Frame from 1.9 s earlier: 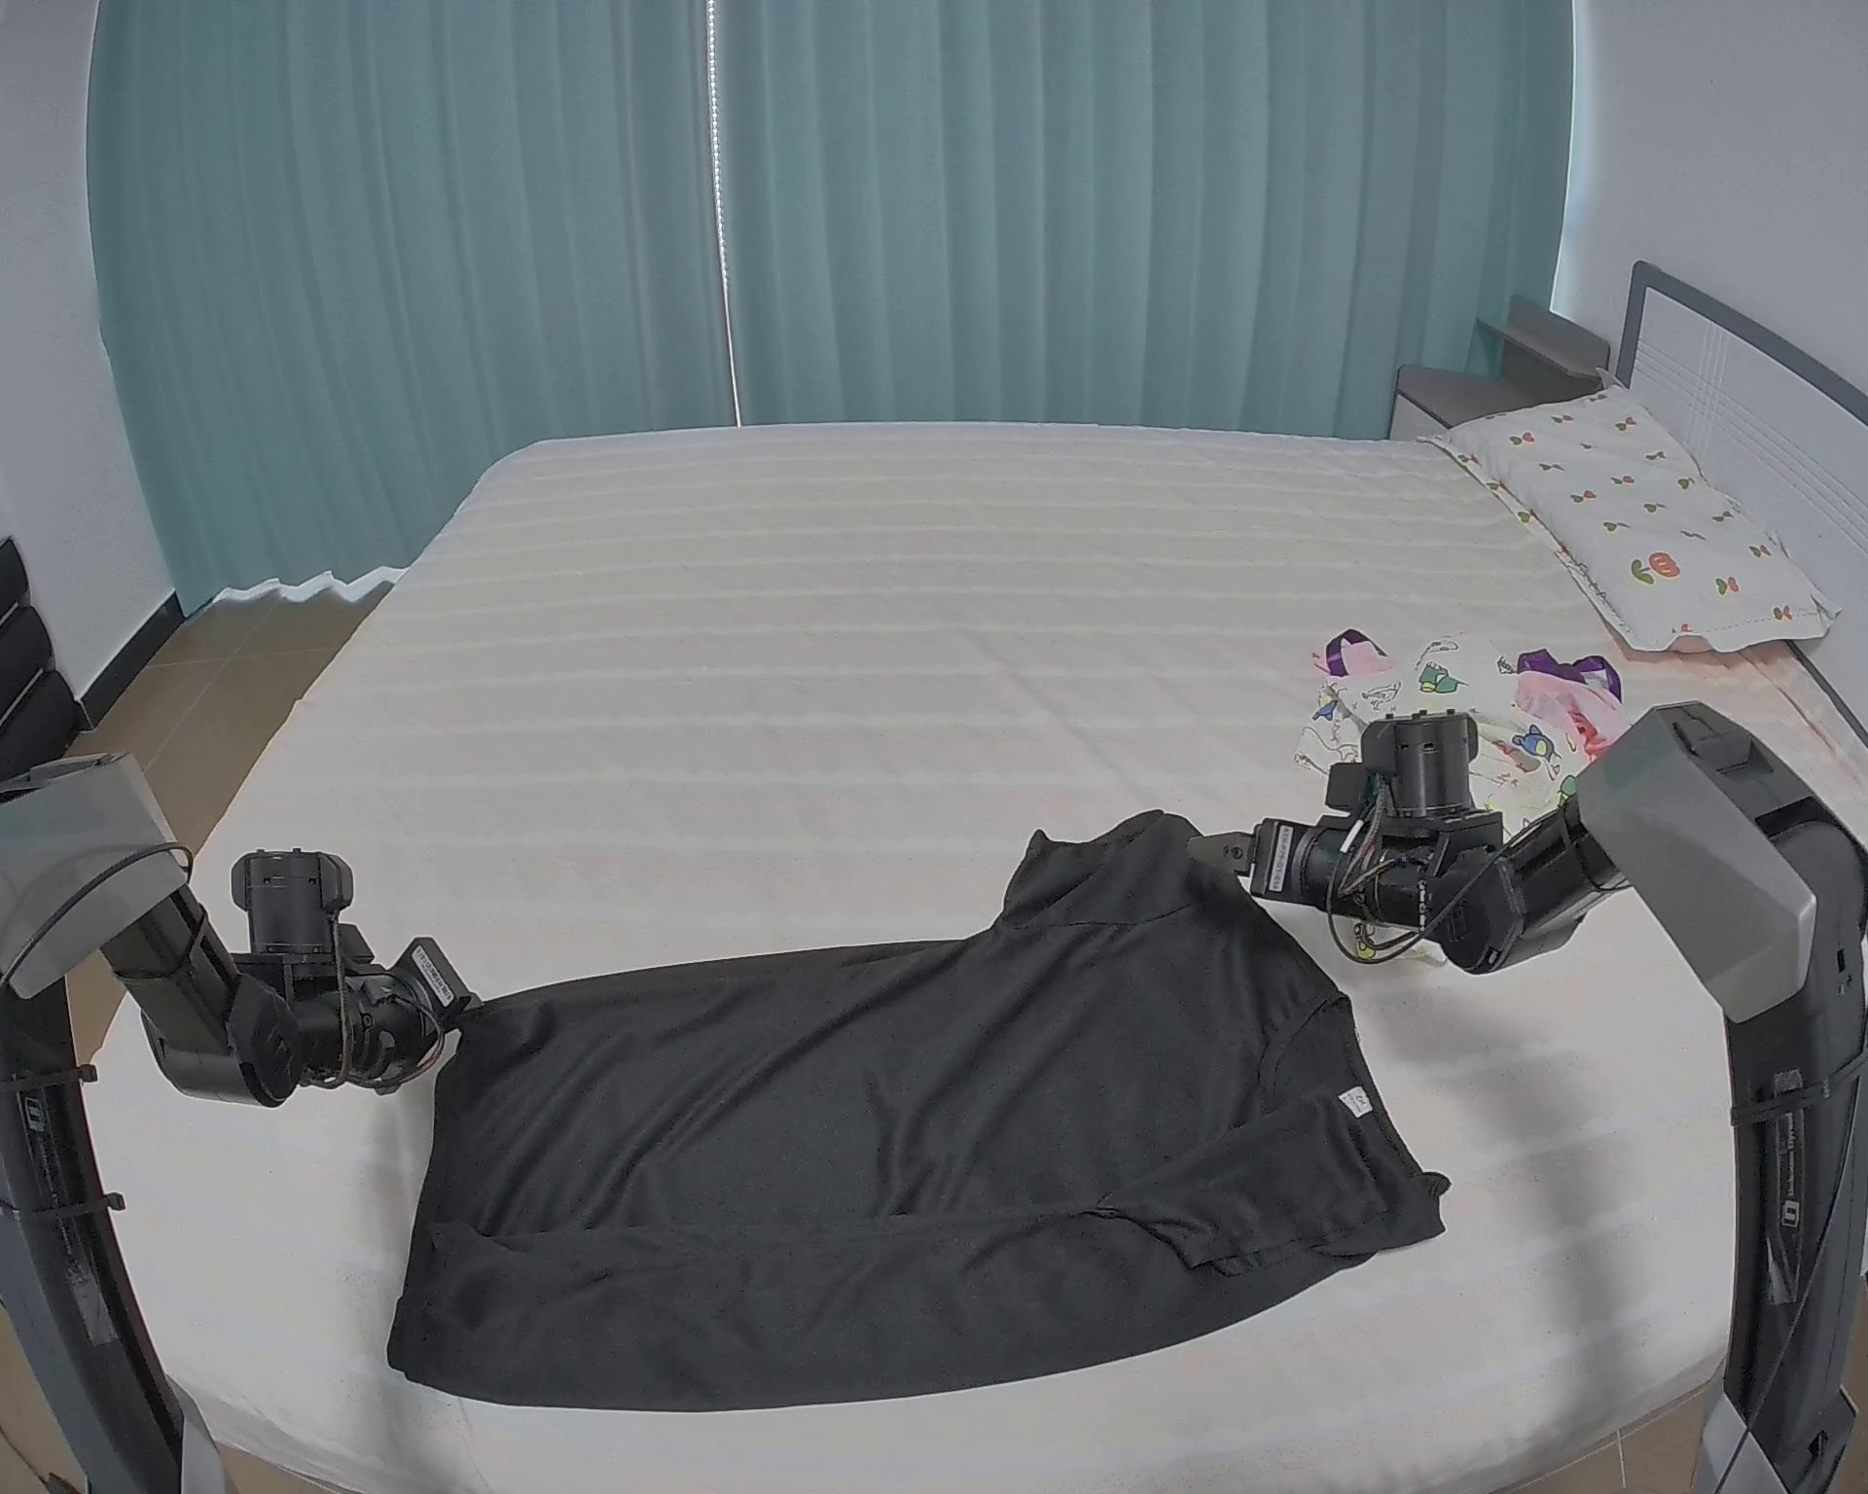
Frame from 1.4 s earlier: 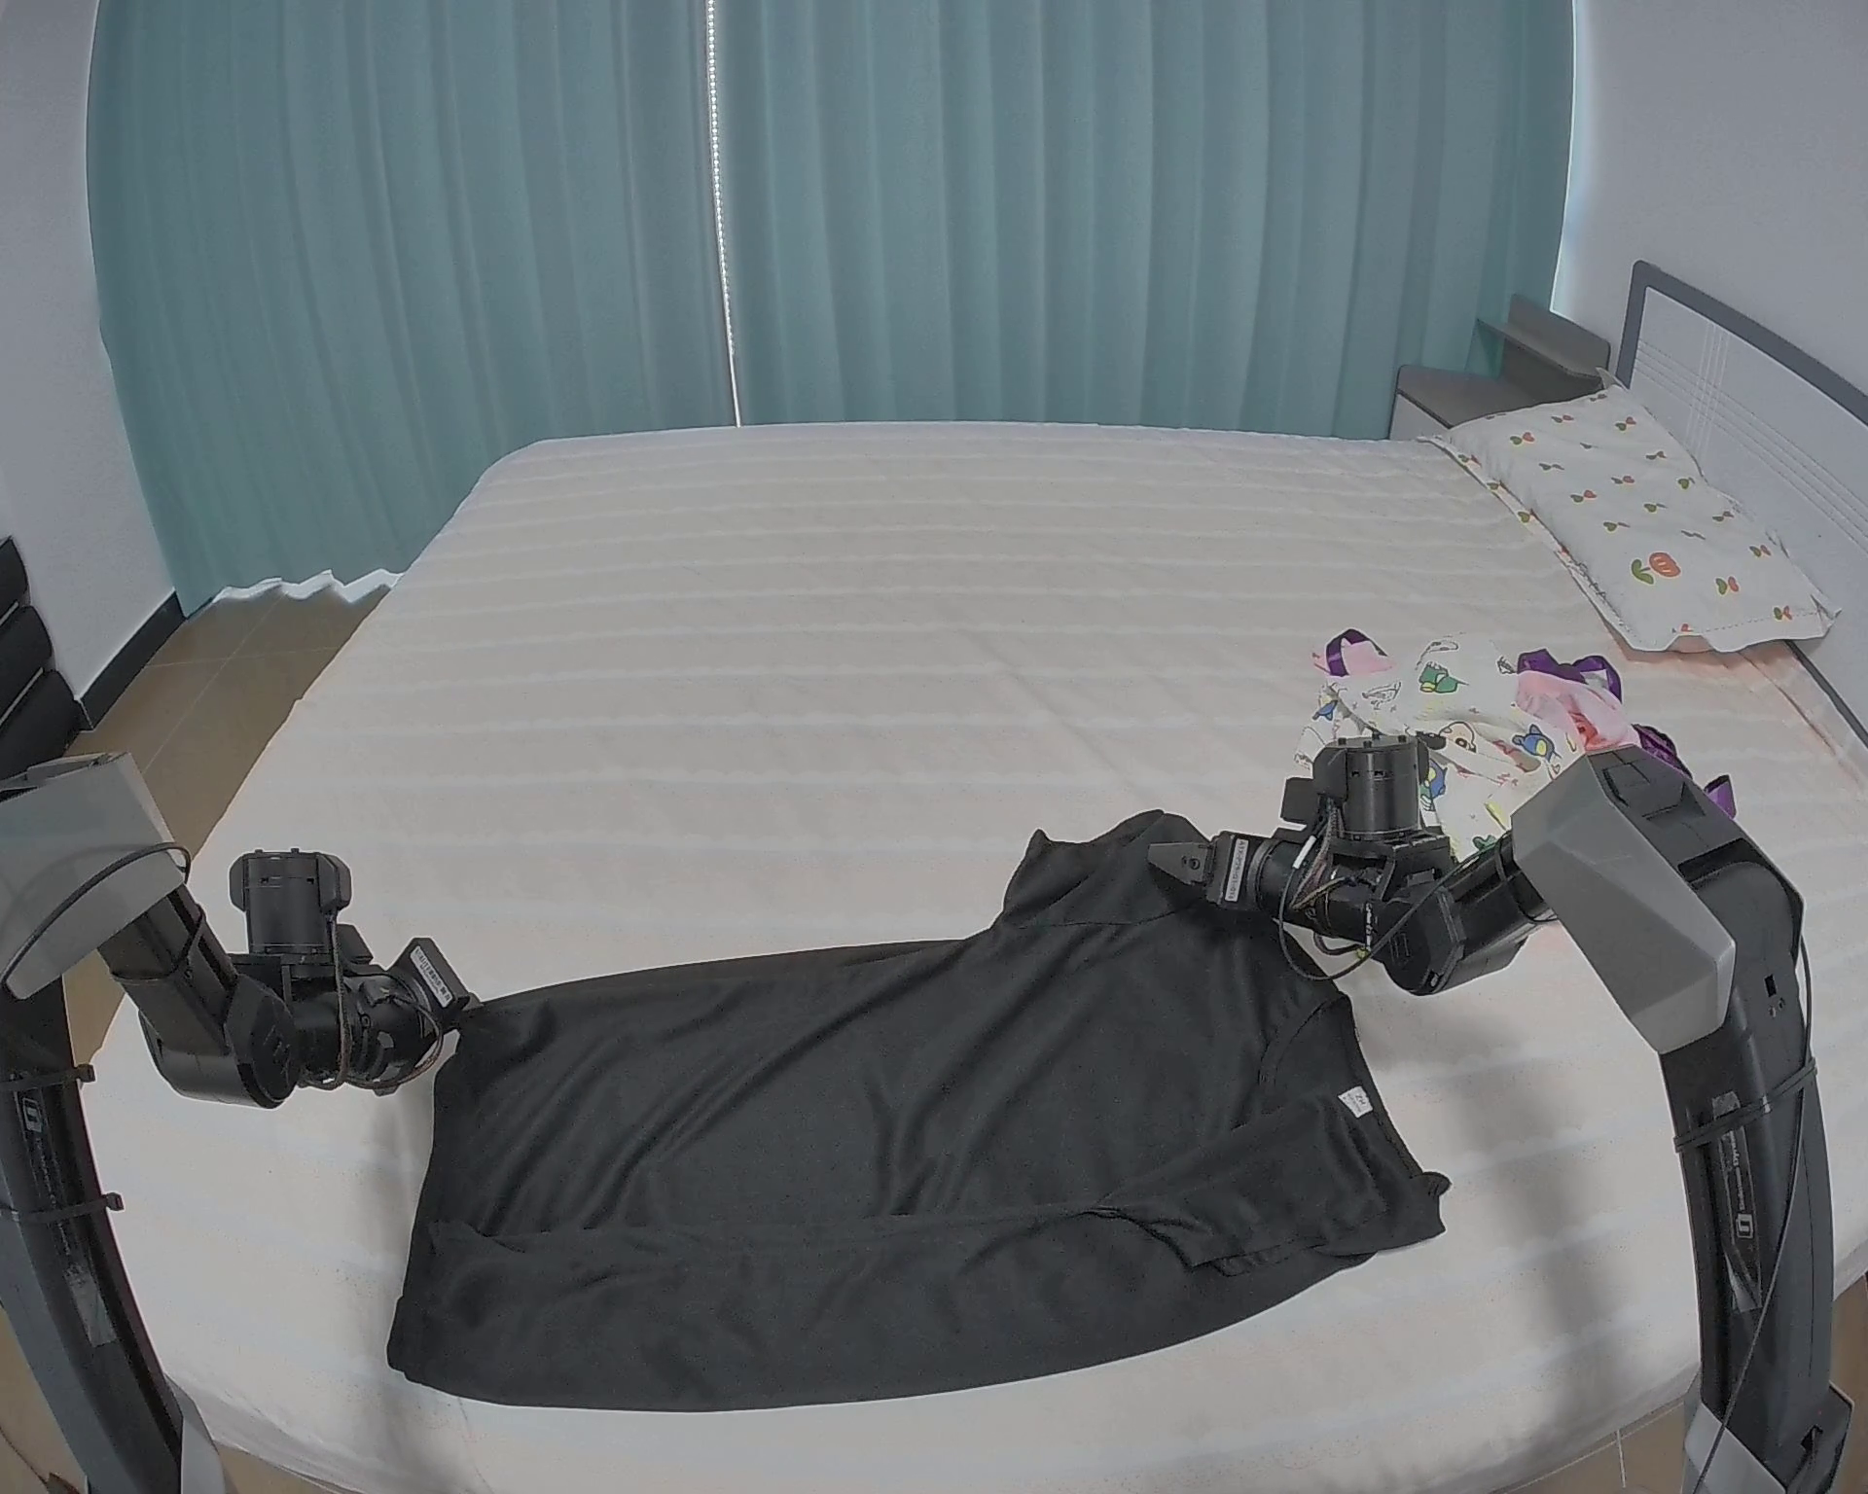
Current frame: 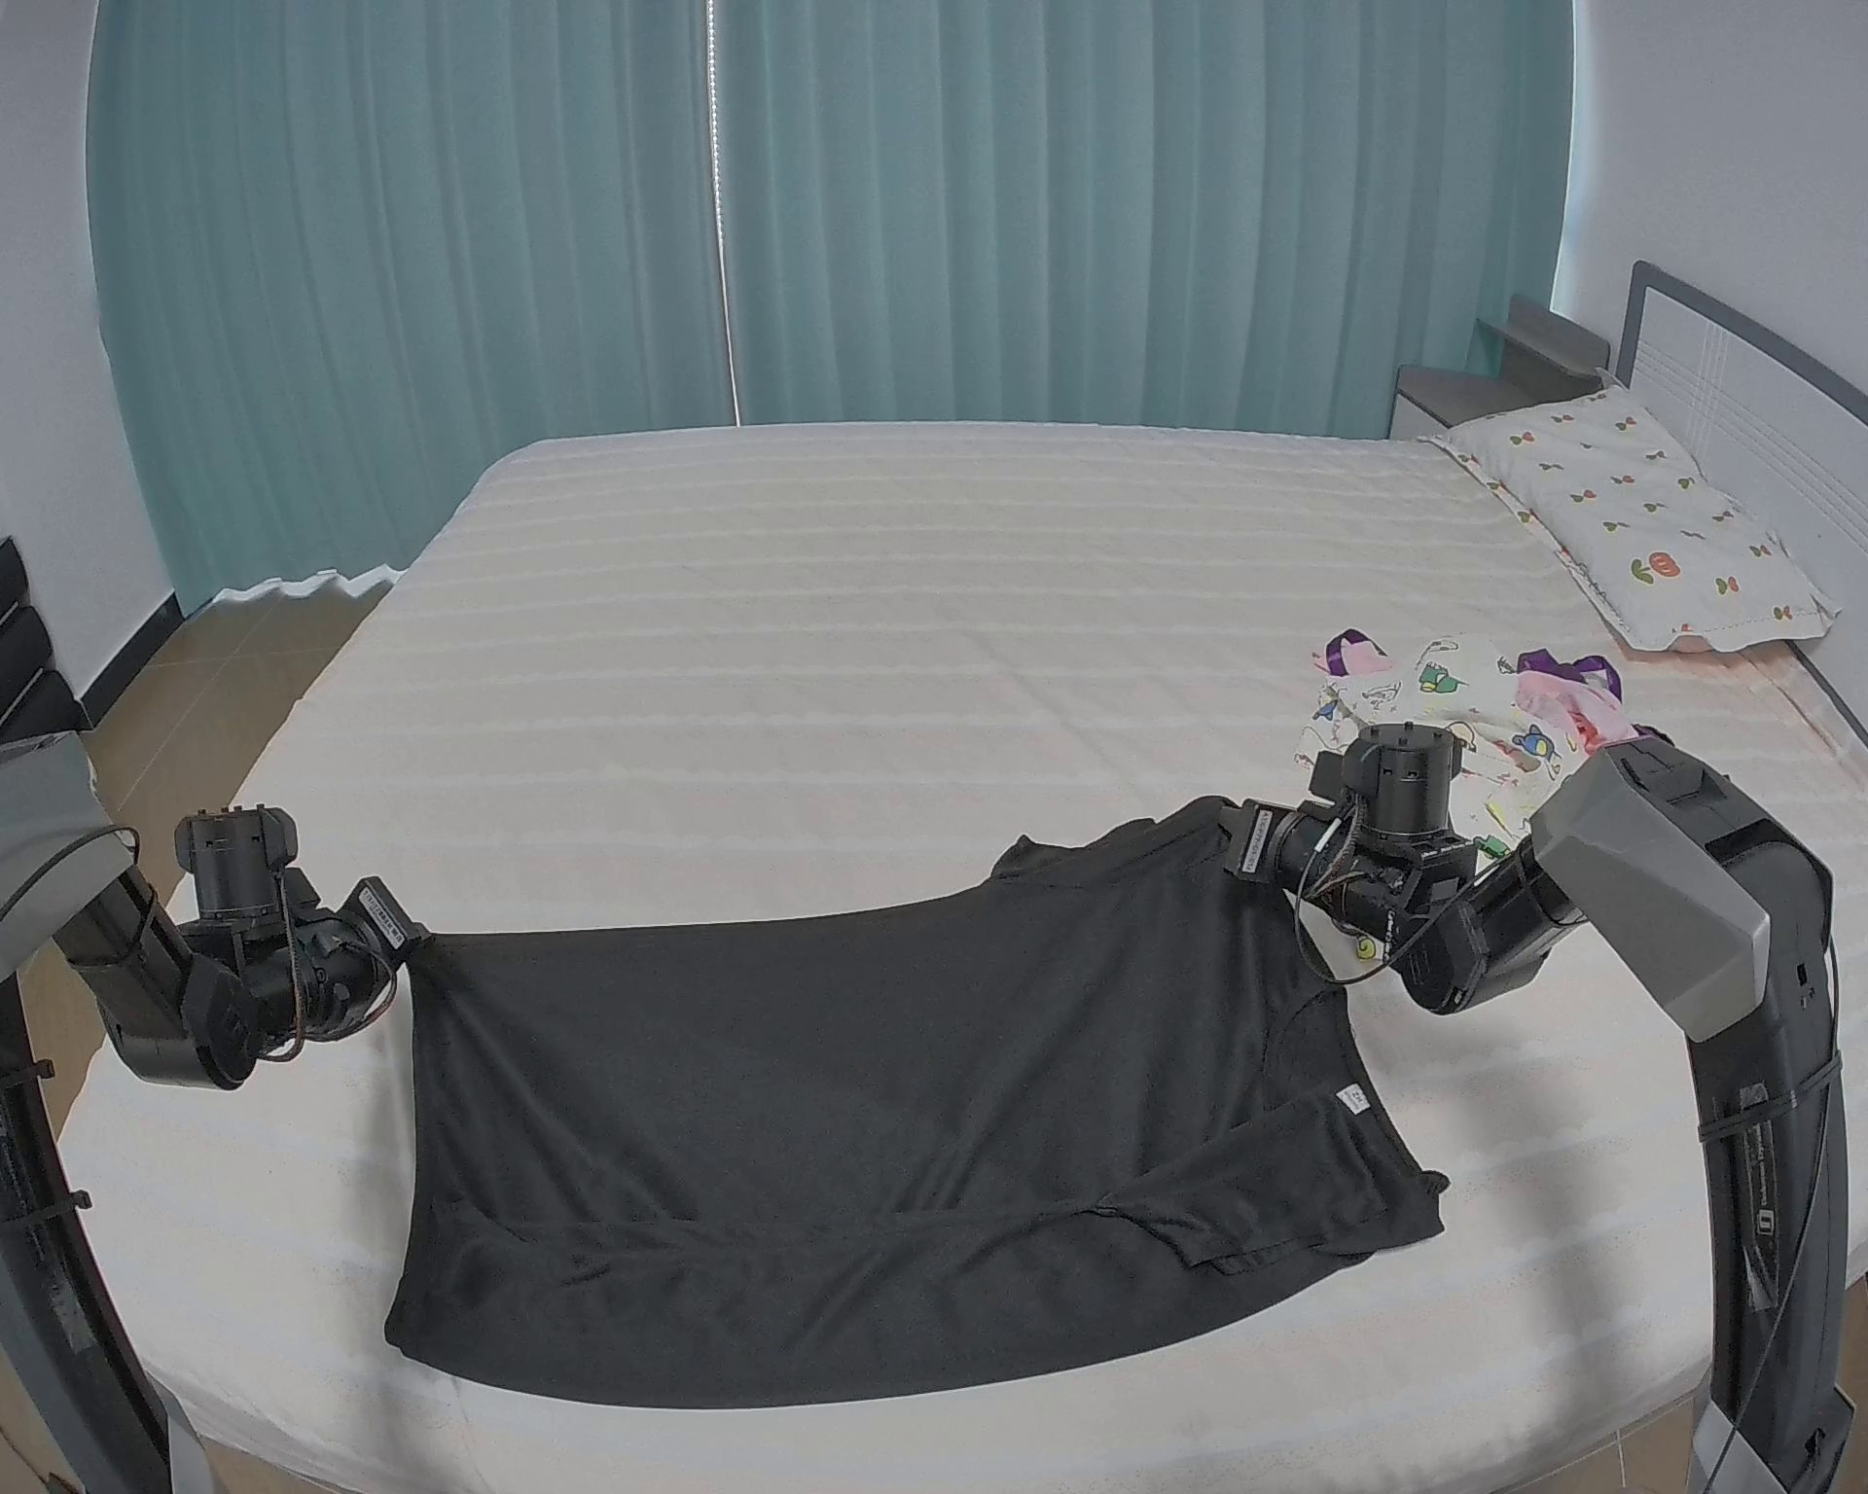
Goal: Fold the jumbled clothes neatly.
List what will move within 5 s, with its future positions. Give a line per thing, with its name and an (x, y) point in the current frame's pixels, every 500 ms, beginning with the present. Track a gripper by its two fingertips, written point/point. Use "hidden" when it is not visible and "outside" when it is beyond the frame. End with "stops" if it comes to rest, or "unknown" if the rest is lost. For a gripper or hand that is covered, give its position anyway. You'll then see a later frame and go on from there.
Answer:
black T-shirt: (902, 1118) (897, 1115) (891, 1110) (890, 1125) (895, 1169) (901, 1197) (905, 1212) stops
robot's left gripper: (422, 940)/(426, 934) (415, 939)/(419, 933) (399, 927)/(403, 922) (395, 956)/(400, 951) (374, 1019)/(380, 1015) (389, 1147)/(395, 1144) (409, 1193)/(415, 1190) (378, 1232)/(463, 1192) (349, 1171)/(413, 1085) (380, 1107)/(426, 998) (396, 1125)/(442, 1019)
robot's right gripper: (1231, 808)/(1237, 809) (1237, 813)/(1243, 814) (1261, 798)/(1266, 799) (1280, 834)/(1286, 836) (1312, 920)/(1317, 921) (1331, 1017)/(1336, 1018) (1331, 1092)/(1337, 1093) (1308, 1048)/(1383, 1081) (1327, 968)/(1393, 1014) (1227, 958)/(1305, 999) (1205, 996)/(1288, 1028)

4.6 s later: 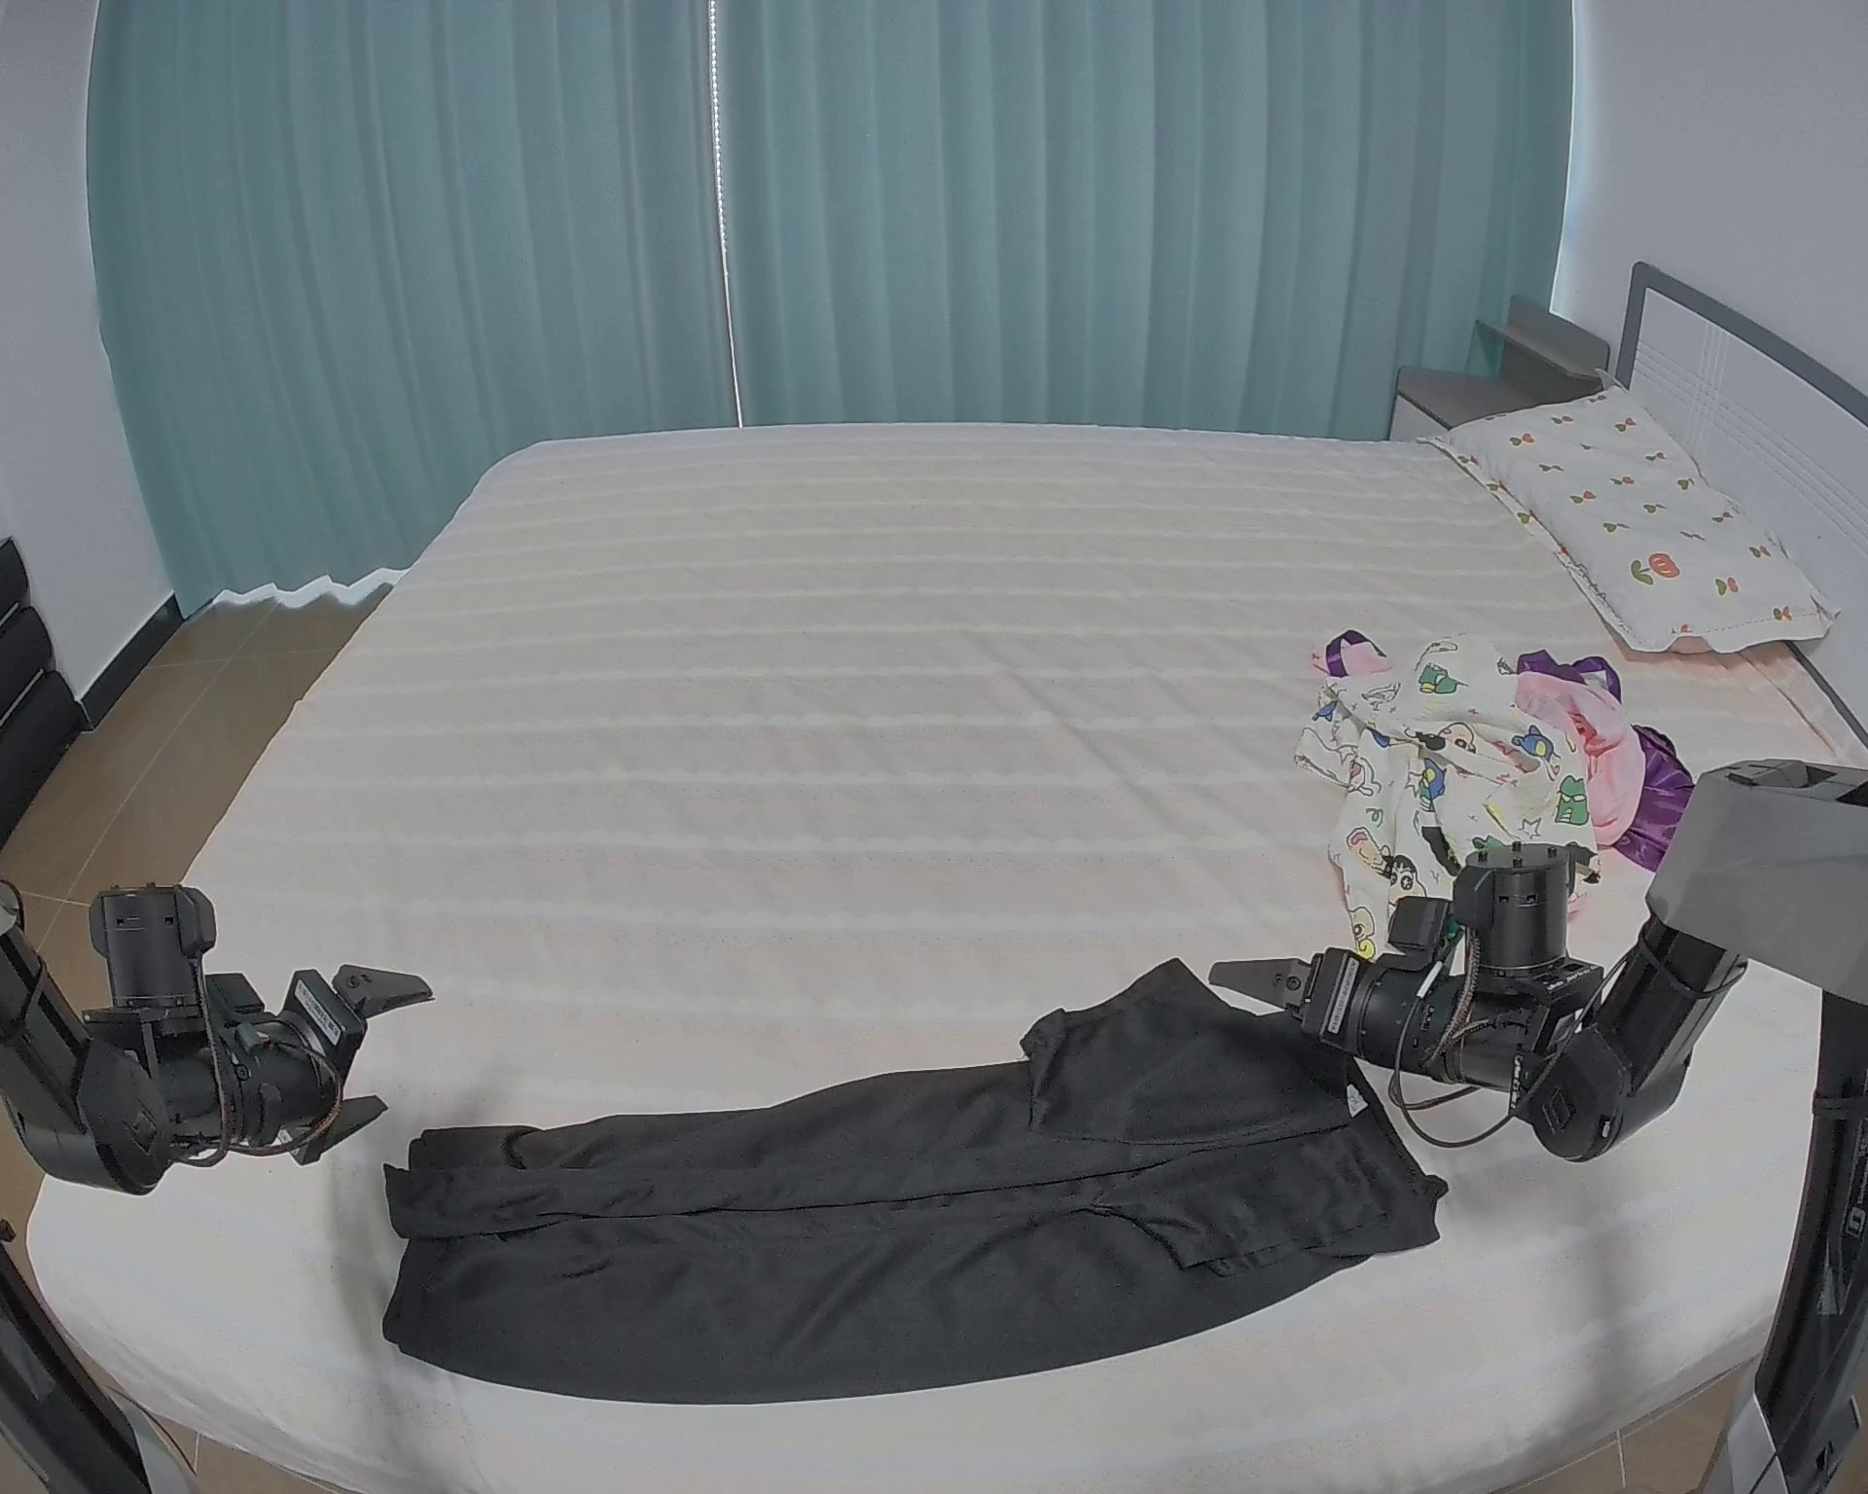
robot's left gripper: (382, 1101)/(427, 992) (396, 1127)/(443, 1020) (398, 1131)/(446, 1025) (399, 1134)/(446, 1027) (400, 1137)/(447, 1031) (390, 1148)/(445, 1050) (377, 1149)/(444, 1060) (415, 1160)/(485, 1076) (423, 1126)/(428, 1120) (417, 1086)/(420, 1079) (369, 1120)/(413, 1013)
robot's right gripper: (1219, 964)/(1300, 1001) (1206, 1001)/(1286, 1032) (1273, 1043)/(1277, 1045) (1307, 1082)/(1311, 1084) (1315, 1125)/(1319, 1126) (1288, 1097)/(1368, 1133) (1314, 1085)/(1385, 1143) (1318, 1103)/(1387, 1163) stops

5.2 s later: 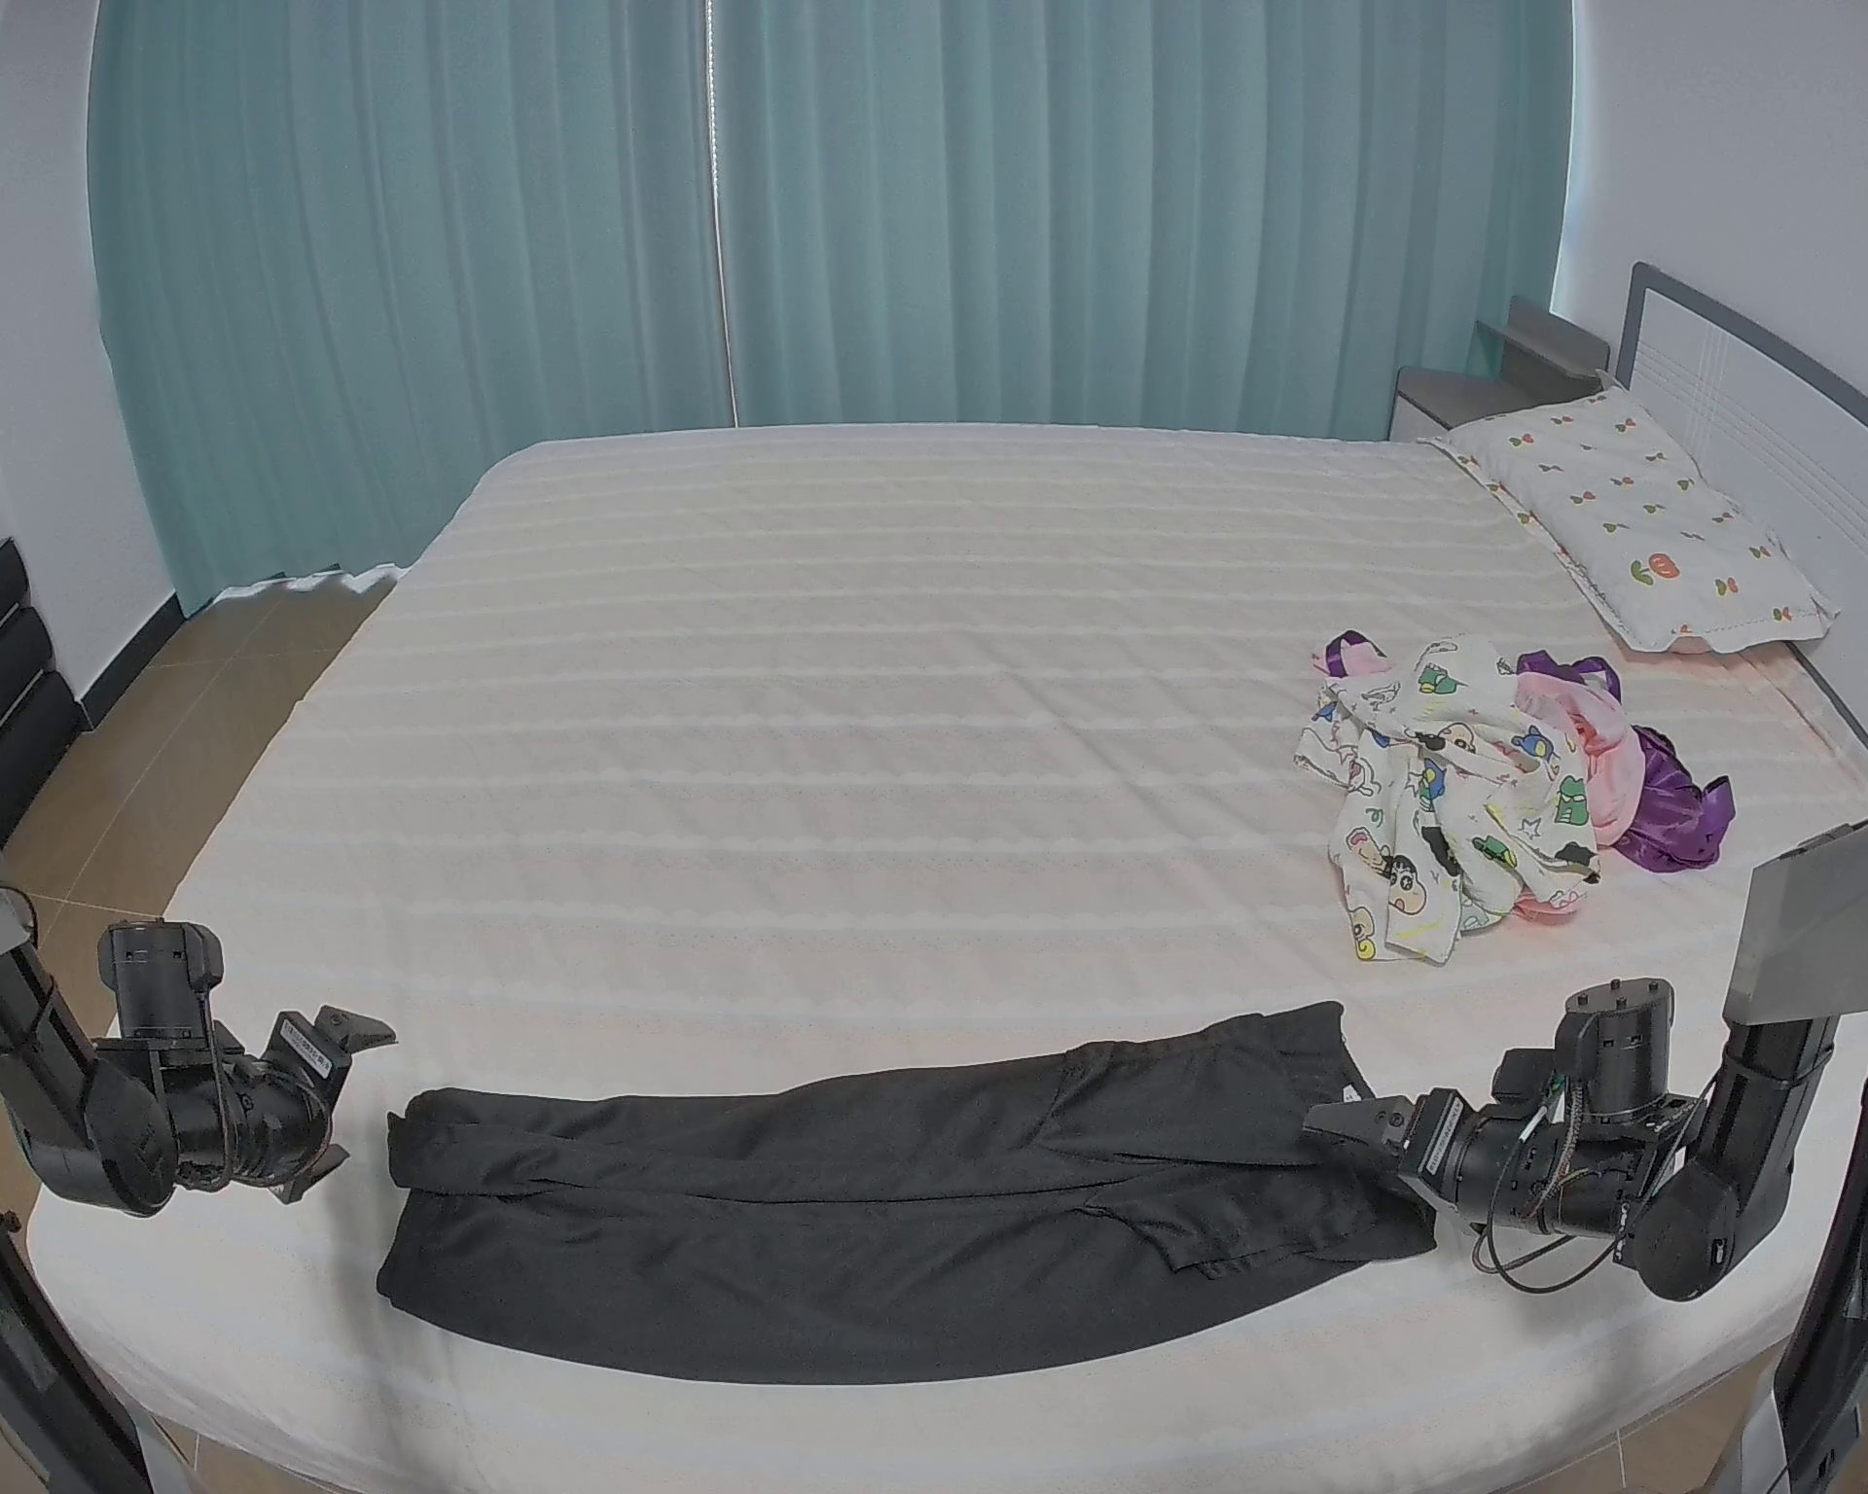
black T-shirt: (899, 1208) (899, 1208) (899, 1208) (899, 1208) (898, 1207) (893, 1202) (893, 1202) (893, 1202) (893, 1202) (892, 1196) (889, 1163)
robot's left gripper: (345, 1148)/(392, 1036) (355, 1186)/(415, 1071) (383, 1201)/(452, 1093) (410, 1153)/(414, 1147) (395, 1082)/(398, 1075) (387, 1038)/(389, 1031) stops
robot's right gripper: (1315, 1111)/(1384, 1171) (1312, 1116)/(1384, 1175) (1309, 1118)/(1381, 1176) (1309, 1118)/(1381, 1176) (1314, 1074)/(1384, 1146) (1280, 1077)/(1357, 1160) (1236, 1067)/(1314, 1156) (1243, 1081)/(1324, 1167) (1236, 1081)/(1317, 1167) (1253, 1105)/(1283, 1139) (1280, 1094)/(1284, 1099)

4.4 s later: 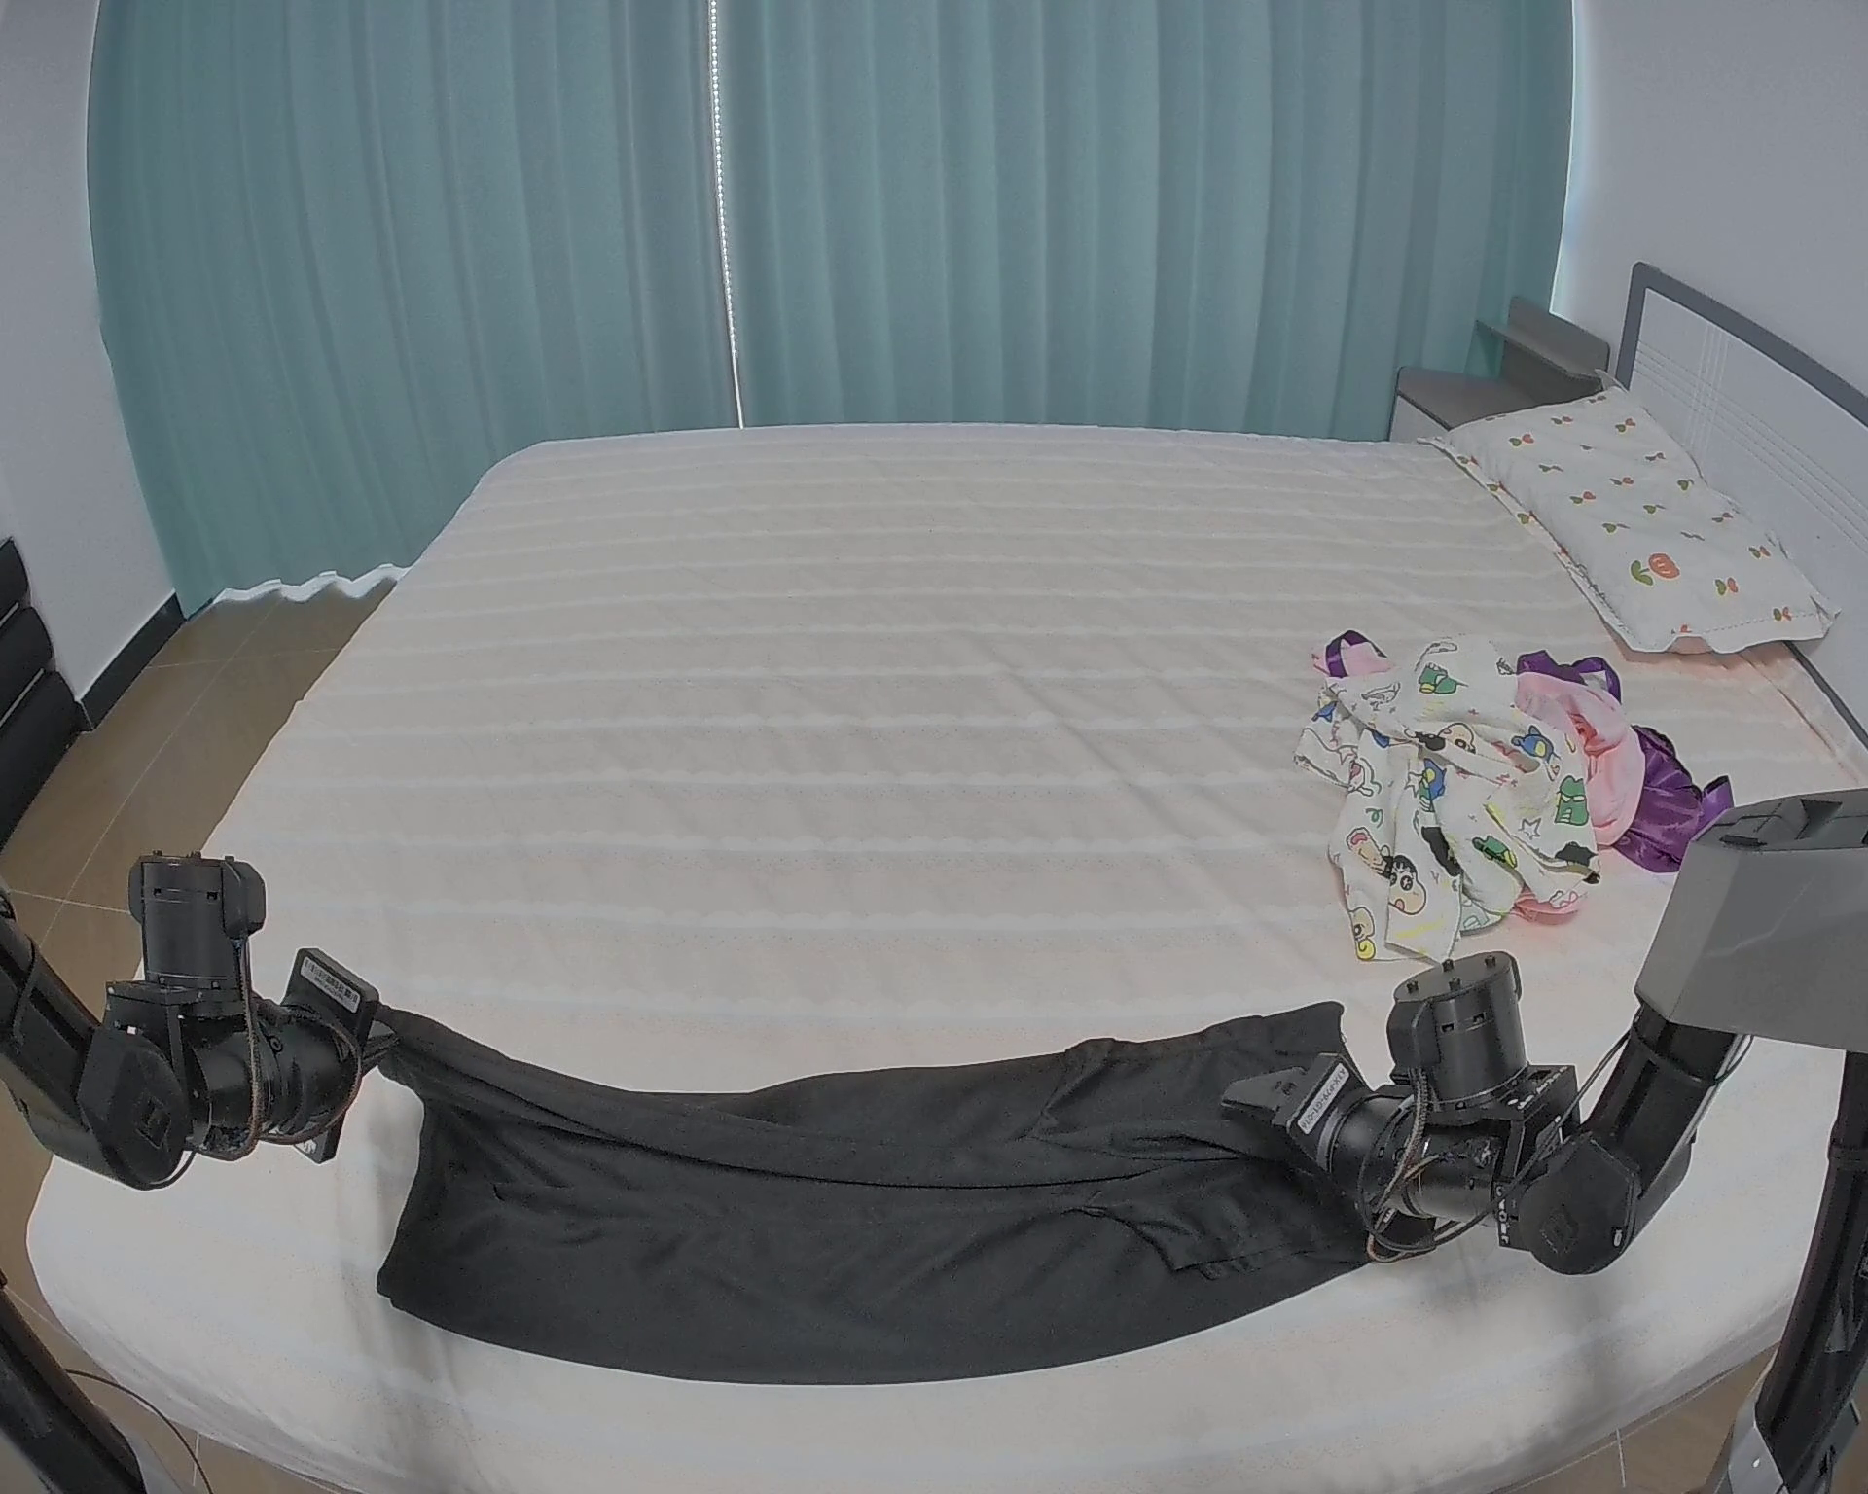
black T-shirt: (893, 1202) (889, 1169) (886, 1137) (887, 1138) (891, 1162) (895, 1186) stops
robot's left gripper: (388, 1043)/(390, 1036) (389, 1045)/(392, 1038) (378, 953)/(380, 945) (401, 1015)/(403, 1008) (418, 1156)/(421, 1150) (421, 1208)/(430, 1194) (370, 1214)/(431, 1115) (390, 1080)/(460, 991) (431, 1085)/(482, 1034) (429, 1049)/(433, 1045) (402, 1070)/(451, 1001)
robot's right gripper: (1234, 1087)/(1296, 1156) (1276, 1107)/(1281, 1113) (1292, 905)/(1296, 911) (1307, 978)/(1310, 984) (1312, 1061)/(1316, 1066) (1313, 1070)/(1319, 1077) (1309, 1011)/(1382, 1094) (1324, 1013)/(1393, 1100) (1321, 1027)/(1391, 1113) stops

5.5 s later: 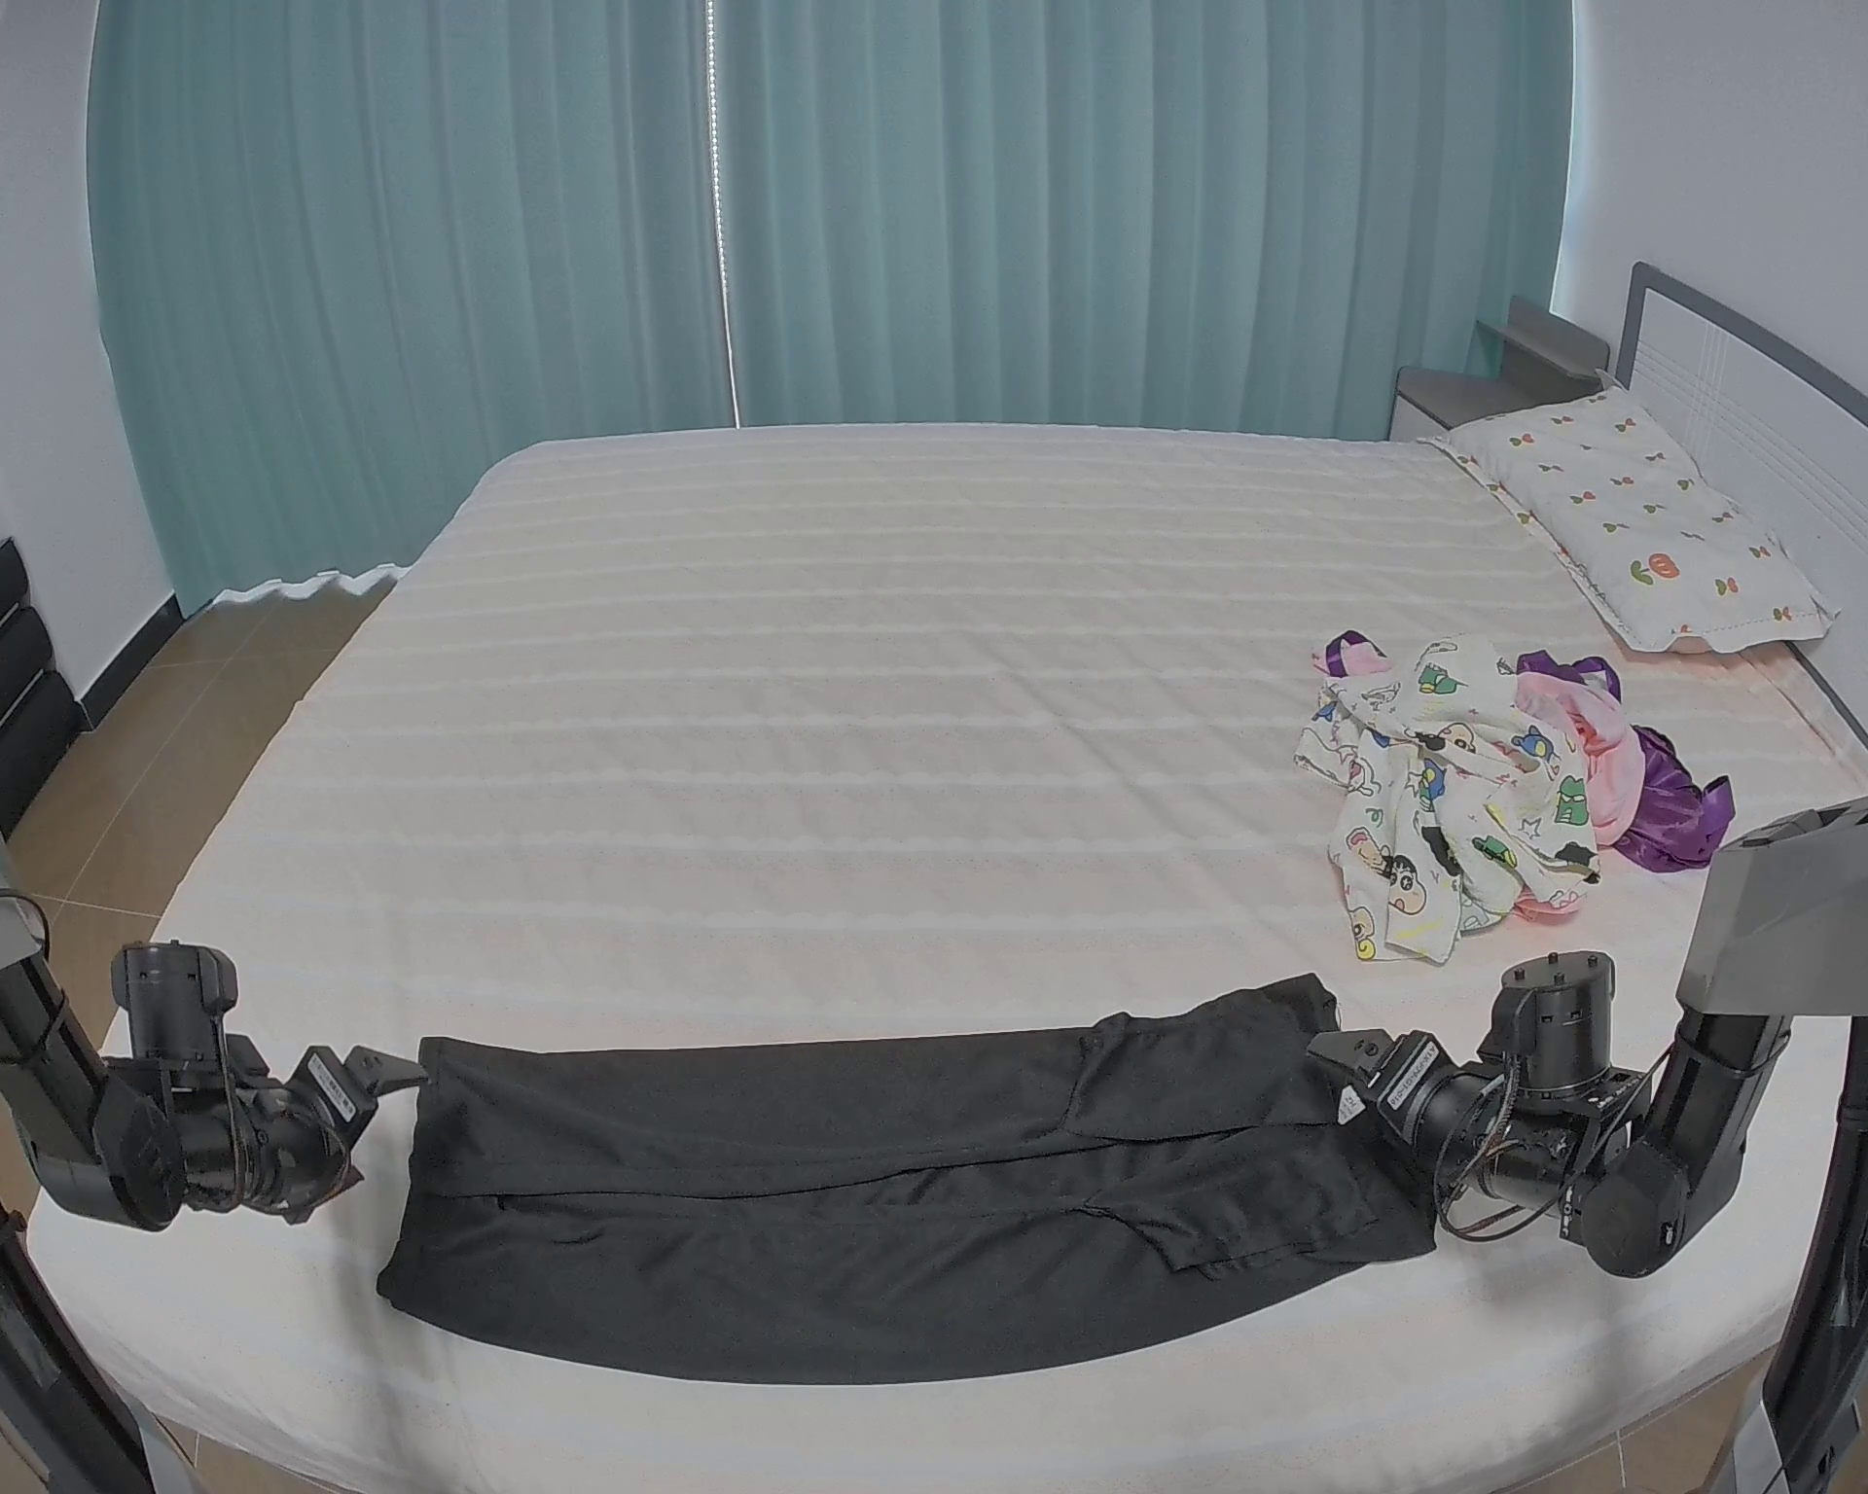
robot's left gripper: (360, 1168)/(424, 1074) (365, 1274)/(444, 1204) (372, 1287)/(451, 1218) (402, 1277)/(421, 1261) (394, 1294)/(399, 1291) (347, 1288)/(434, 1234) (376, 1153)/(463, 1096) (408, 1164)/(499, 1123) (422, 1167)/(511, 1126) (444, 1158)/(451, 1155) (409, 1143)/(416, 1139)

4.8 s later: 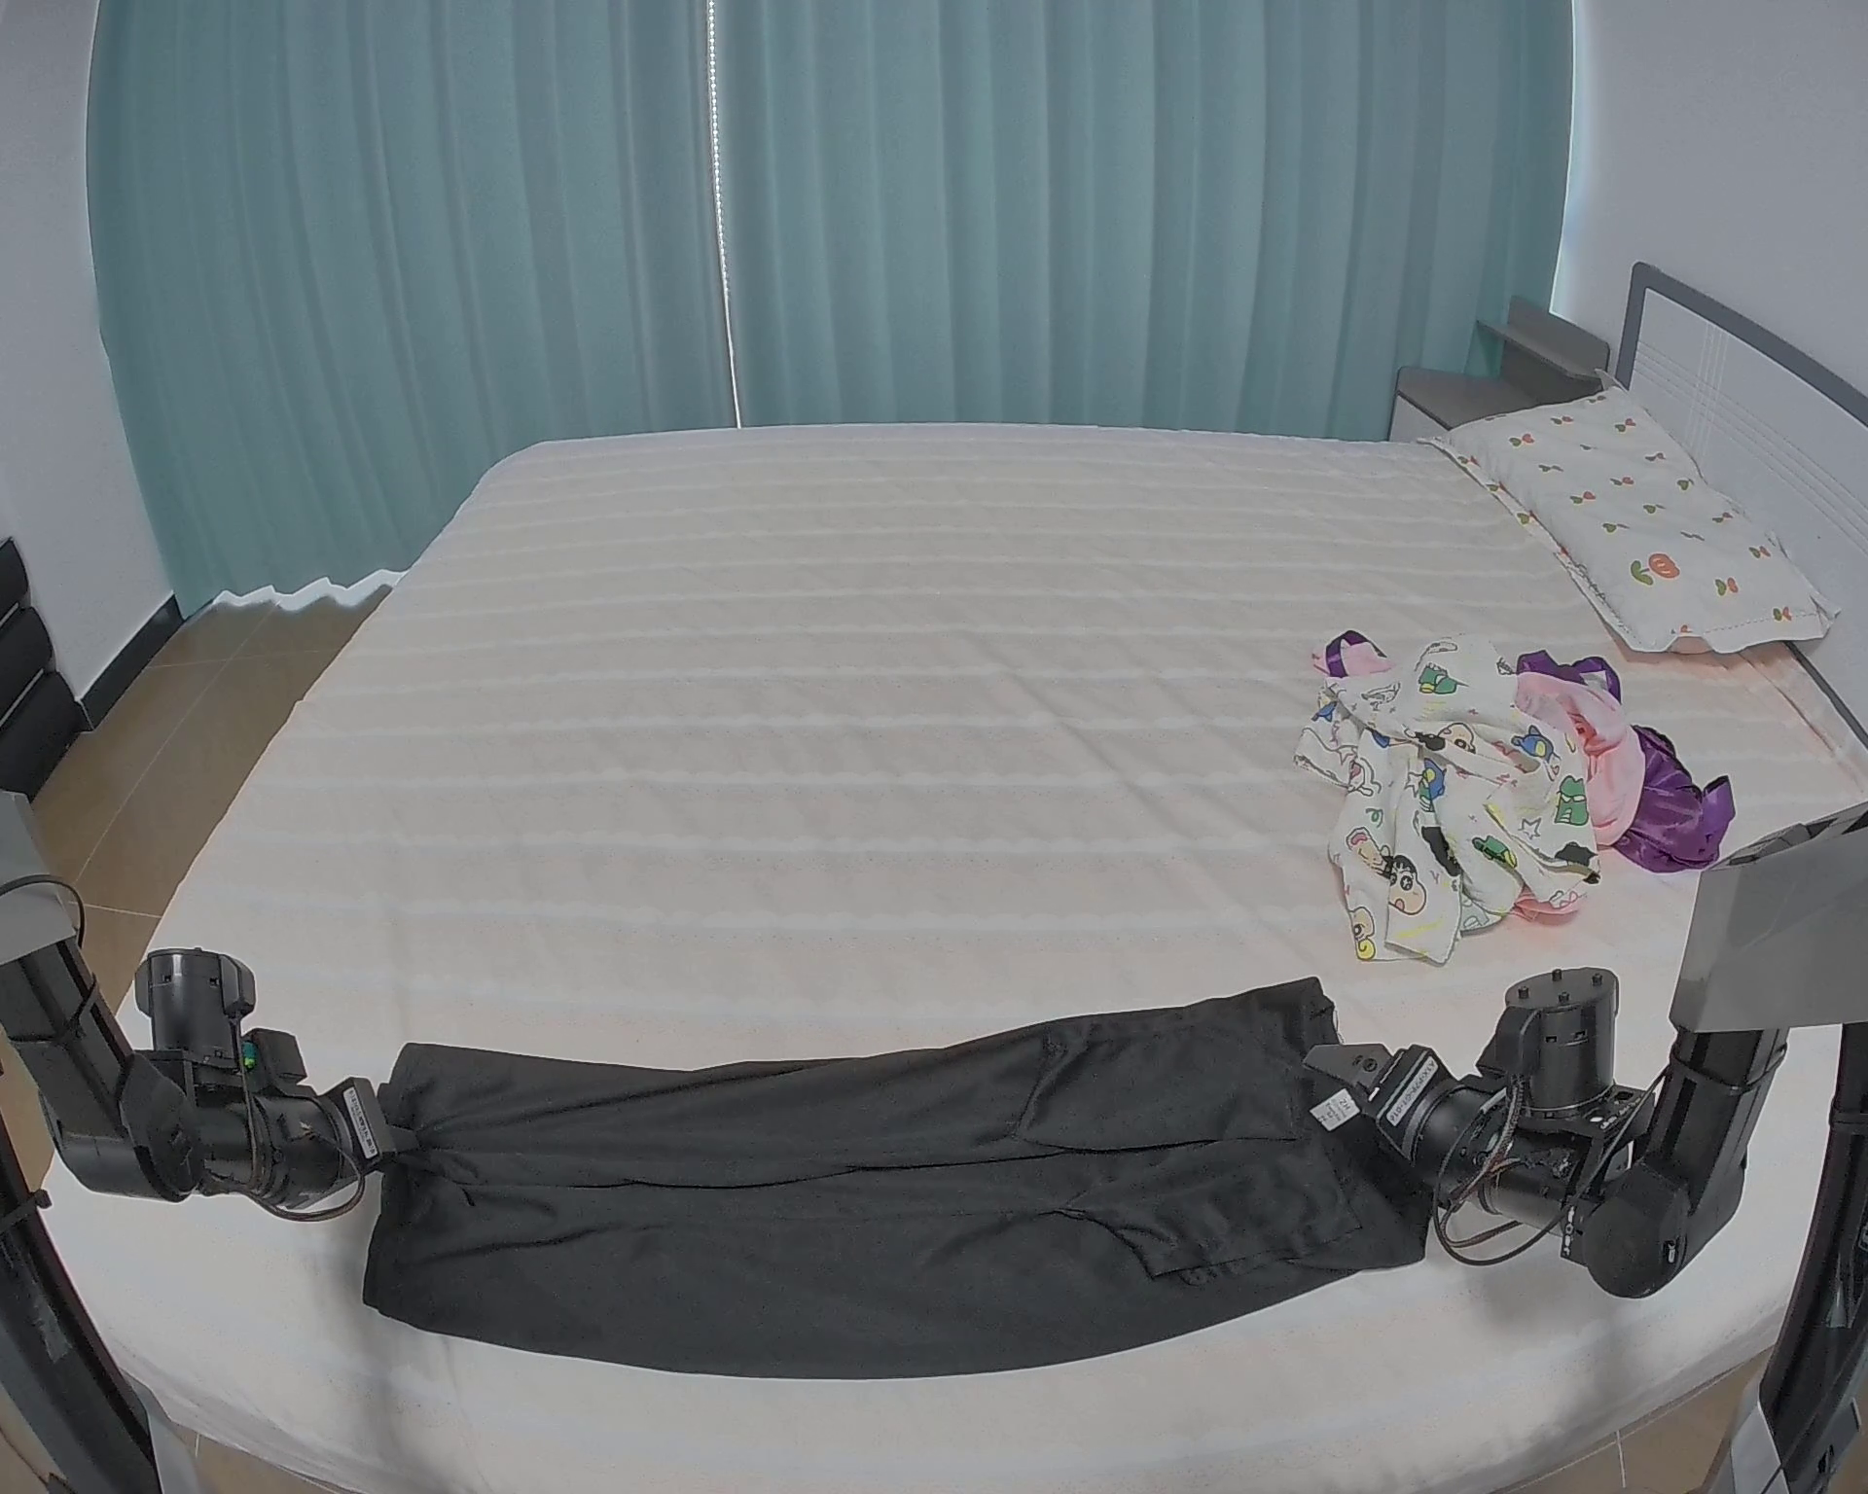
black T-shirt: (884, 1191) (890, 1193) (911, 1191) (839, 1186) (767, 1182) (723, 1178) (722, 1176) (721, 1173) (744, 1106) (782, 1106) (883, 1109)
robot's left gripper: (408, 1146)/(415, 1142) (453, 1139)/(461, 1136) (559, 1127)/(570, 1123) (653, 1107)/(665, 1103) (769, 1068)/(783, 1063) (860, 1040)/(873, 1034) (839, 1078)/(980, 998) (762, 1097)/(904, 999) (575, 1193)/(675, 1075) (507, 1151)/(577, 1020) (478, 1141)/(538, 1011)
robot's right gripper: (1317, 1051)/(1387, 1133) (1320, 1045)/(1390, 1128) (1322, 1040)/(1392, 1123) (1323, 1034)/(1393, 1118) (1321, 1036)/(1390, 1120) (1319, 1039)/(1389, 1122) (1317, 1043)/(1388, 1125) (1315, 1047)/(1386, 1129) (1313, 1051)/(1385, 1132) (1205, 1061)/(1295, 1124) (1041, 1159)/(1155, 1187)

